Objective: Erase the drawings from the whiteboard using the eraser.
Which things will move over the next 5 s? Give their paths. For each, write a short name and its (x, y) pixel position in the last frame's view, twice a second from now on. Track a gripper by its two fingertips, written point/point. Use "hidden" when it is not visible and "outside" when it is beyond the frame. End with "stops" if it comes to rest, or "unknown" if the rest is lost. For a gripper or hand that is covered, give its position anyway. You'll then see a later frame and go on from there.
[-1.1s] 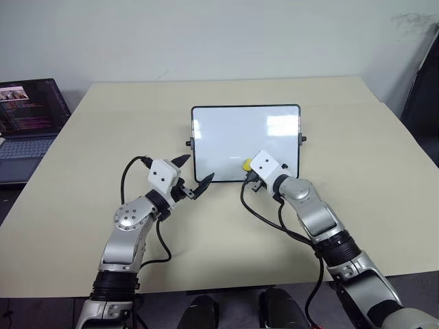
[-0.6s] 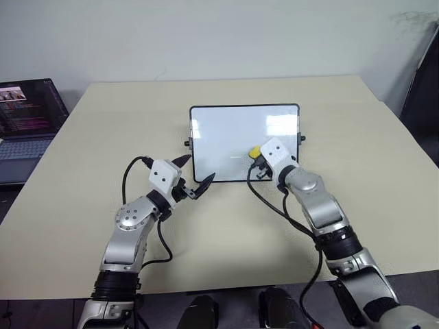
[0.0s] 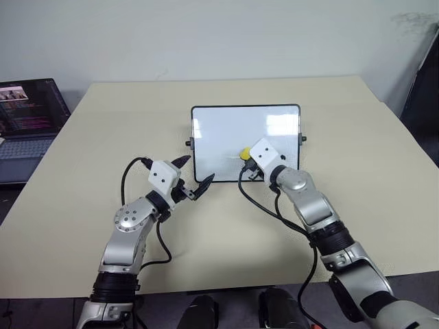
yellow and black eraser: (251, 160) (255, 167) (252, 151) (269, 148) (310, 162) (336, 183) (338, 189) (333, 193) stops
left gripper: (191, 156)/(215, 173) (191, 154)/(215, 173) (193, 154)/(216, 173) (205, 156)/(227, 177) (228, 169)/(241, 197) (247, 184)/(250, 217) (245, 184)/(248, 217) (243, 185)/(246, 217) (234, 173)/(241, 203) (182, 135)/(208, 153) (126, 185)/(162, 188)
right gripper: (244, 162)/(259, 156) (248, 169)/(263, 162) (244, 151)/(261, 145) (261, 148)/(277, 142) (301, 160)/(318, 156) (326, 177)/(344, 175) (328, 183)/(346, 181) (321, 184)/(351, 181) (323, 174)/(355, 171) (347, 149)/(381, 148) (366, 191)/(398, 181)

